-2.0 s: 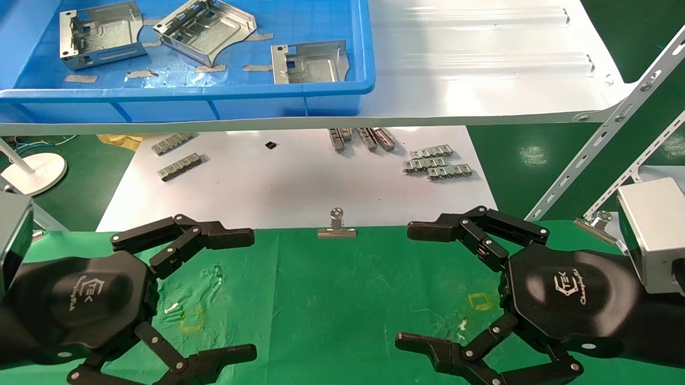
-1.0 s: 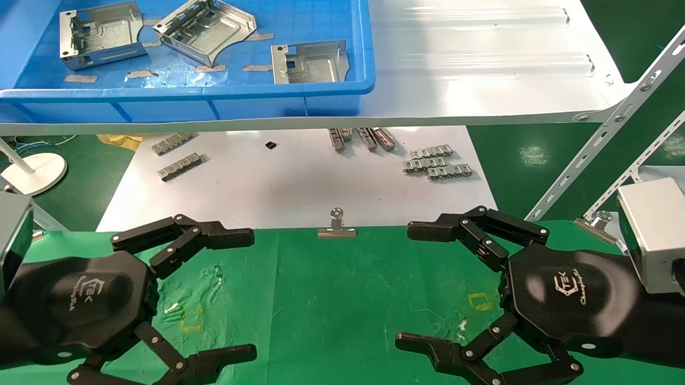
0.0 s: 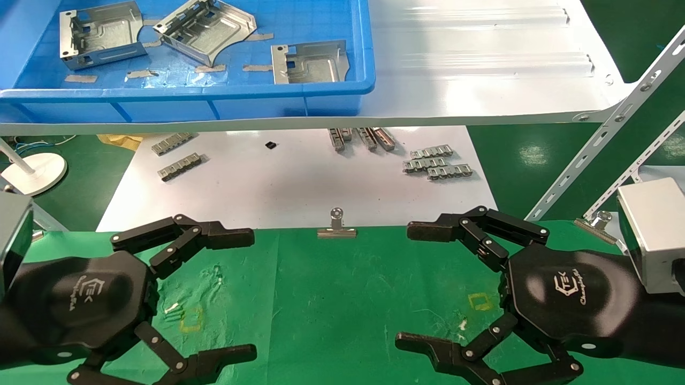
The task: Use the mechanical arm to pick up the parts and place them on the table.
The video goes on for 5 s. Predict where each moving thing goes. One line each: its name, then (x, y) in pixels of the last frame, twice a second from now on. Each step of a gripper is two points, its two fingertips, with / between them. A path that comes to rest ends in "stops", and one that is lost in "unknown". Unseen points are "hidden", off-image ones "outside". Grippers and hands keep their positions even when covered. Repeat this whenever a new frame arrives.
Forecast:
robot's left gripper: (253, 338)/(250, 243) (253, 338)/(250, 243) (253, 338)/(250, 243) (253, 338)/(250, 243) (253, 338)/(250, 243) (247, 257)/(239, 163) outside outside (201, 15)/outside (191, 16)/outside (189, 4)/outside
robot's right gripper: (404, 344)/(407, 232) (401, 340)/(405, 235) (392, 322)/(396, 246) (384, 295)/(386, 266) (384, 284)/(384, 277) stops

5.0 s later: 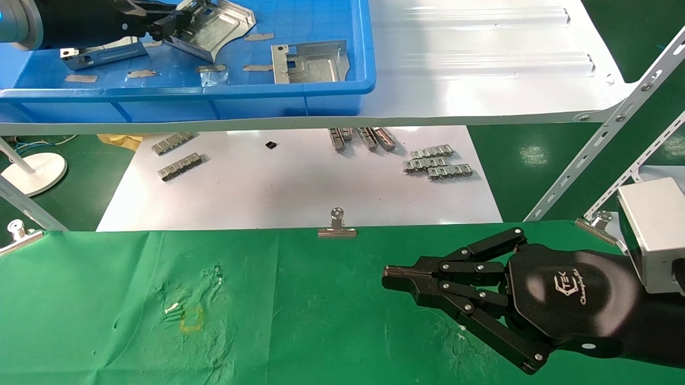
stamped metal bracket: (205, 26) (245, 36) (259, 92) (212, 279) (185, 326) (180, 338) (186, 331) (192, 324) stops
robot's left gripper: (189, 1)/outside outside (238, 42)/(236, 31) (205, 267)/(207, 258) (184, 304)/(186, 296) (184, 291)/(186, 282) (207, 273)/(207, 250) (205, 286)/(201, 239) (218, 293)/(213, 233) (236, 301)/(231, 234) (247, 312)/(243, 236)
robot's right gripper: (384, 283)/(384, 277) (384, 291)/(385, 270) (388, 313)/(392, 252) (399, 336)/(402, 237) (403, 343)/(407, 233) stops

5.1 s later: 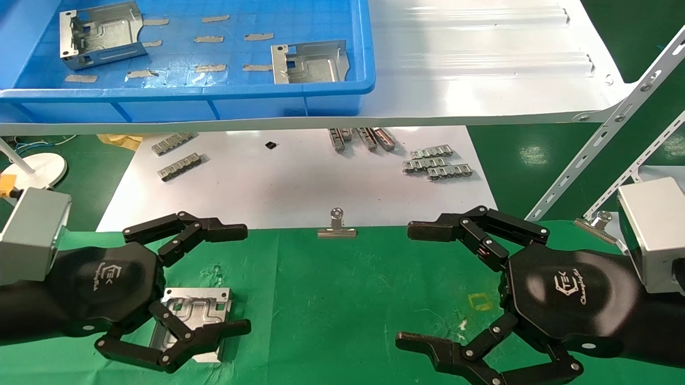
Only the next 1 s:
robot's left gripper: (248, 314)/(244, 236) (253, 334)/(250, 242) (253, 344)/(251, 246)

